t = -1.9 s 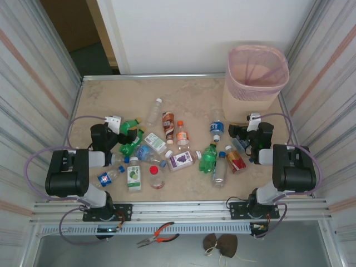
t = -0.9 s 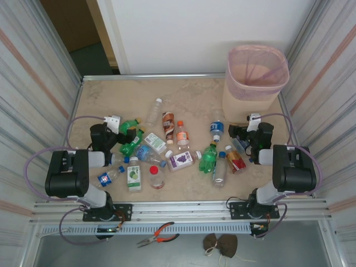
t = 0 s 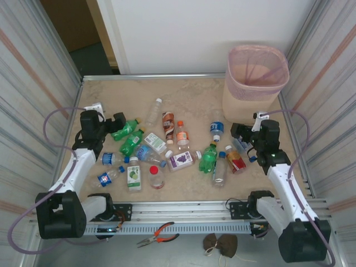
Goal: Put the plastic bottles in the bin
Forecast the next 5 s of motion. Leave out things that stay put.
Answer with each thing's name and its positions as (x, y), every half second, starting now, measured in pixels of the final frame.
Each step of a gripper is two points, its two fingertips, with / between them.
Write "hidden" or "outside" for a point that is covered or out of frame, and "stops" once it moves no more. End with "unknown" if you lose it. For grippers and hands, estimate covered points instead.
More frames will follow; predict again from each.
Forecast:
clear bottle with blue cap and pale label: (220, 170) (220, 170) (220, 170) (220, 170) (220, 170) (221, 170) (222, 170) (228, 158) (237, 128) (243, 89) hidden
robot's left gripper: (103, 121)/(121, 116) (108, 118)/(126, 115) (100, 122)/(116, 119) (99, 122)/(114, 117) (99, 122)/(114, 117) (100, 122)/(115, 117) (99, 122)/(114, 117) (98, 122)/(113, 116) (98, 122)/(112, 116) (96, 123)/(111, 117) (93, 122)/(109, 116)
robot's right gripper: (235, 124)/(253, 127) (226, 139)/(240, 143) (214, 157)/(230, 160) (217, 165)/(231, 168) (214, 166)/(228, 169) (214, 169)/(227, 171) (216, 168)/(228, 169) (220, 156)/(233, 159) (234, 120)/(248, 123) (245, 67)/(259, 71) (243, 53)/(256, 55)

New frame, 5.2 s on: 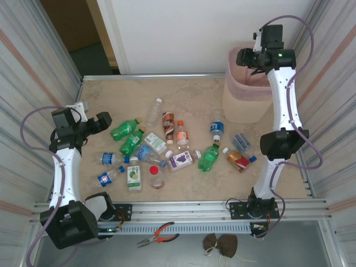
green bottle with yellow cap: (125, 129) (125, 129) (125, 129) (125, 129) (126, 129) (126, 129) (127, 126) (126, 105) (144, 97) (164, 93) (178, 96)
robot's left gripper: (93, 122)/(109, 116) (97, 125)/(112, 120) (108, 126)/(125, 127) (113, 126)/(127, 132) (113, 131)/(126, 136) (114, 135)/(126, 139) (116, 134)/(125, 137) (118, 118)/(127, 120) (138, 96)/(146, 101) (166, 101)/(171, 111) (180, 105)/(184, 116)
robot's right gripper: (241, 59)/(253, 61) (241, 63)/(254, 65) (246, 67)/(261, 69) (249, 72)/(265, 74) (249, 71)/(265, 74) (246, 75)/(262, 78) (246, 75)/(262, 78) (241, 83)/(256, 84) (209, 96)/(222, 89) (185, 107)/(193, 92) (177, 102)/(183, 88)

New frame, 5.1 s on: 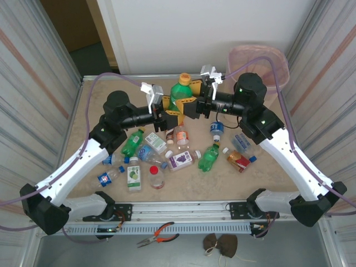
green bottle with yellow cap: (180, 97) (180, 95) (206, 71) (249, 57) hidden hidden hidden hidden hidden hidden hidden
robot's left gripper: (181, 104)/(185, 115) (177, 100)/(183, 114) (159, 102)/(170, 117) (148, 114)/(160, 127) (144, 115)/(157, 127) (147, 117)/(160, 128) (148, 121)/(159, 130) (150, 137)/(161, 146) (149, 153)/(162, 160) (145, 164)/(159, 170) (149, 169)/(158, 173)
robot's right gripper: (177, 101)/(182, 89) (177, 98)/(183, 87) (203, 71)/(213, 64) (244, 54)/(256, 55) (249, 61)/(261, 62) (242, 83)/(252, 84) (240, 88)/(251, 89) (241, 82)/(255, 84) (246, 71)/(261, 74) (249, 68)/(264, 70) (248, 69)/(264, 71)

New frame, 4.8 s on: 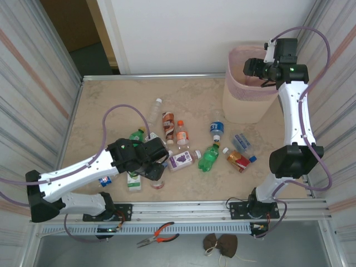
clear bottle with red cap: (156, 178) (159, 170) (161, 162) (171, 141) (186, 133) (187, 135) (189, 131) (204, 107) (233, 75) (240, 77) (247, 78)
robot's left gripper: (148, 168)/(158, 173) (150, 169)/(157, 173) (152, 157)/(159, 160) (158, 134)/(163, 137) (172, 126)/(175, 130) (174, 126)/(176, 131) (167, 115)/(174, 129) (148, 110)/(160, 123) (145, 117)/(158, 127) (144, 122)/(157, 130) (145, 125)/(158, 133)
robot's right gripper: (248, 68)/(264, 70) (249, 70)/(264, 72) (236, 80)/(251, 80) (201, 115)/(211, 102) (187, 147)/(190, 125) (188, 146)/(191, 131) (189, 143)/(192, 131) (200, 115)/(206, 106) (235, 74)/(245, 71) (263, 52)/(273, 53) (257, 76)/(266, 76)

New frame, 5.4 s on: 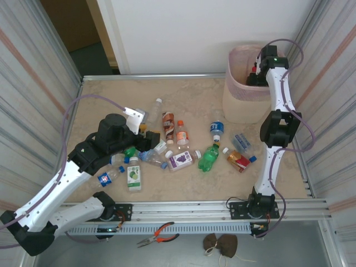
square bottle with lime label and white cap: (134, 175) (134, 175) (134, 175) (134, 175) (134, 175) (134, 175) (136, 172) (140, 160) (149, 145) (165, 124) (177, 108)
robot's left gripper: (147, 127)/(160, 134) (149, 131)/(162, 136) (141, 144)/(156, 146) (128, 163)/(145, 163) (125, 181)/(143, 180) (127, 186)/(144, 185) (129, 186)/(142, 185) (132, 176)/(145, 175) (146, 155)/(157, 157) (162, 132)/(171, 139) (179, 114)/(185, 125)
robot's right gripper: (250, 88)/(261, 88) (247, 90)/(261, 90) (248, 81)/(264, 81) (249, 68)/(265, 69) (246, 67)/(262, 70) (245, 70)/(260, 73) (245, 69)/(261, 72) (246, 68)/(262, 71) (235, 80)/(249, 81) (207, 93)/(216, 88) (187, 107)/(190, 92)

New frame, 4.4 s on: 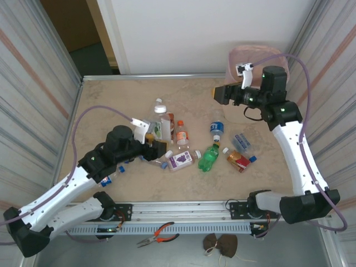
square bottle with lime label and white cap: (162, 128) (176, 109) (180, 102) (181, 103) (195, 90) (220, 74) (264, 55) (264, 64) (258, 76) (256, 79) hidden
robot's left gripper: (158, 138)/(168, 144) (176, 117)/(182, 127) (183, 110)/(186, 124) (184, 111)/(186, 125) (173, 109)/(179, 127) (163, 111)/(172, 128) (163, 113)/(171, 130) (164, 115)/(173, 130) (164, 117)/(174, 130) (160, 120)/(172, 130) (152, 121)/(166, 128)
robot's right gripper: (213, 90)/(223, 87) (188, 104)/(193, 91) (183, 115)/(183, 100) (183, 114)/(184, 102) (185, 113)/(187, 101) (221, 74)/(230, 69) (257, 57)/(269, 61) (259, 71)/(272, 71) (255, 86)/(268, 85) (253, 89)/(267, 88) (253, 86)/(269, 84)

